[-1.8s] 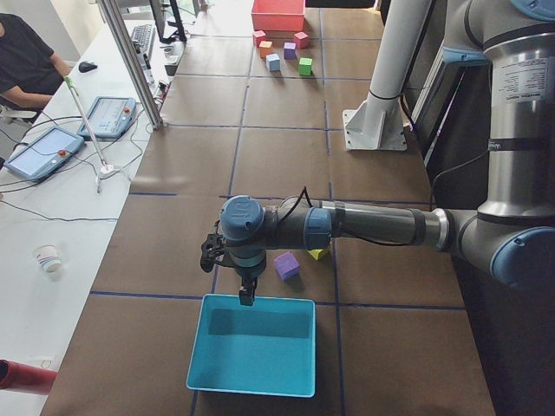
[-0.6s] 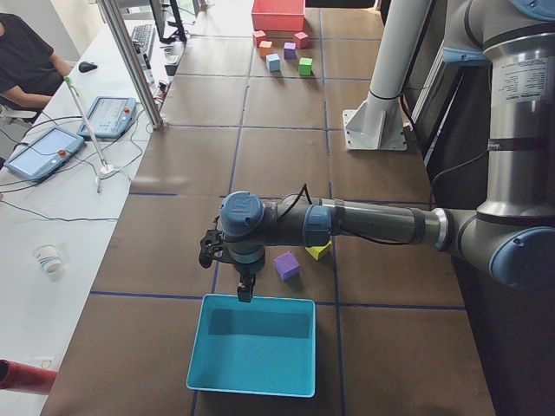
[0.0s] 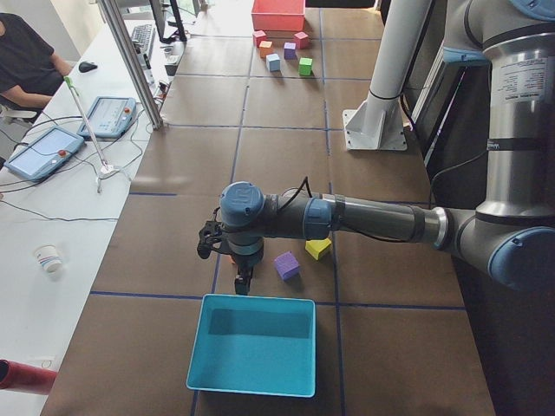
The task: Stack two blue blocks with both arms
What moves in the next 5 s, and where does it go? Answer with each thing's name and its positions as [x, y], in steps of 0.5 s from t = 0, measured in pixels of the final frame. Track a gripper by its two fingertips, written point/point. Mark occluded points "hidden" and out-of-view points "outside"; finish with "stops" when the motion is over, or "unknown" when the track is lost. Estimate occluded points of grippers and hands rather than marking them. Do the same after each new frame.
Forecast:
light blue block: [273, 62] [273, 62] [273, 62] [273, 62] [273, 62] [273, 62] [272, 63] [265, 63] [259, 71] [259, 96] [259, 110]
robot's left gripper: [247, 289]/[254, 258] [247, 287]/[253, 255] [247, 285]/[253, 254] stops
robot's right gripper: outside [263, 11]/[263, 6] [266, 36]/[266, 29] [270, 53]/[268, 45] [273, 62]/[270, 54] [274, 68]/[271, 59] [274, 69]/[271, 62] [270, 66]/[268, 61] [259, 73]/[258, 68] [258, 105]/[259, 98] [260, 122]/[261, 114]

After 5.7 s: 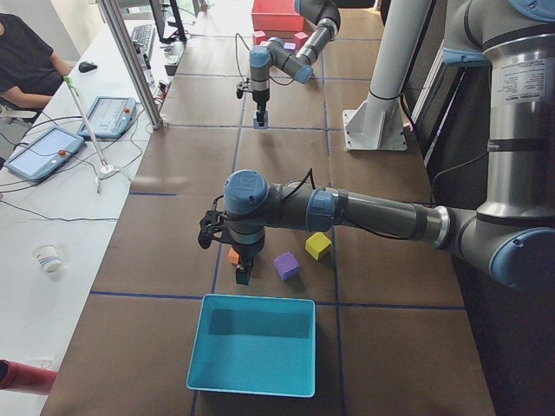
robot's left gripper: [246, 280]/[253, 249] [246, 278]/[253, 247] [246, 277]/[253, 247] [246, 277]/[253, 246] [245, 272]/[252, 242] [246, 221]/[256, 194] [248, 192]/[259, 171] [242, 203]/[252, 184] [241, 209]/[249, 191] [240, 214]/[247, 196] [239, 221]/[247, 203]
robot's right gripper: [260, 127]/[261, 120] [260, 128]/[261, 120] [259, 129]/[262, 116] [258, 122]/[260, 110] [261, 91]/[264, 79] [256, 49]/[256, 38] [258, 22]/[256, 12] [261, 9]/[257, 1] stops

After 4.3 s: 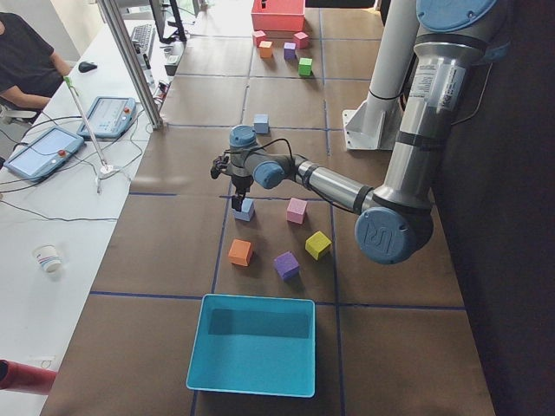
light blue block: [244, 209] [244, 209] [244, 209] [246, 192] [249, 170] [252, 147] [256, 119] [259, 103] [260, 106] [260, 108] [261, 110]
robot's left gripper: [240, 211]/[247, 194] [239, 219]/[247, 202] [239, 219]/[247, 203] [242, 211]/[247, 200] [247, 183]/[251, 173] [247, 144]/[249, 135] [252, 113]/[253, 105] [258, 113]/[259, 105] [259, 116]/[260, 108] stops
robot's right gripper: [262, 10]/[258, 1] [261, 10]/[258, 1] [261, 10]/[257, 1] [261, 10]/[257, 1] [261, 10]/[257, 1] [259, 8]/outside [266, 1]/outside [273, 2]/outside stops

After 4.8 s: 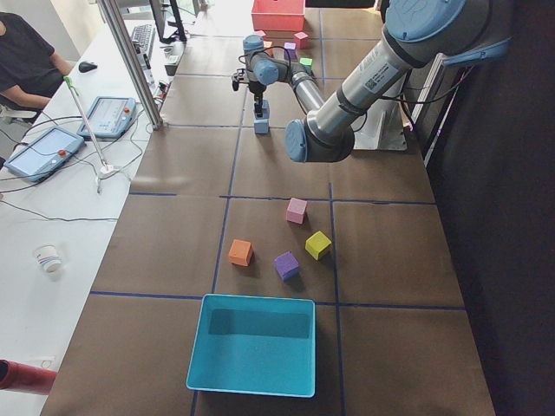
robot's left gripper: [260, 118]/[261, 110] [258, 119]/[259, 108] [254, 113]/[255, 100] [259, 103]/[260, 89] [261, 126]/[265, 110] [245, 167]/[252, 148] [236, 219]/[245, 195] [245, 290]/[252, 260] [255, 315]/[261, 284] [254, 313]/[258, 281] [252, 310]/[255, 277]

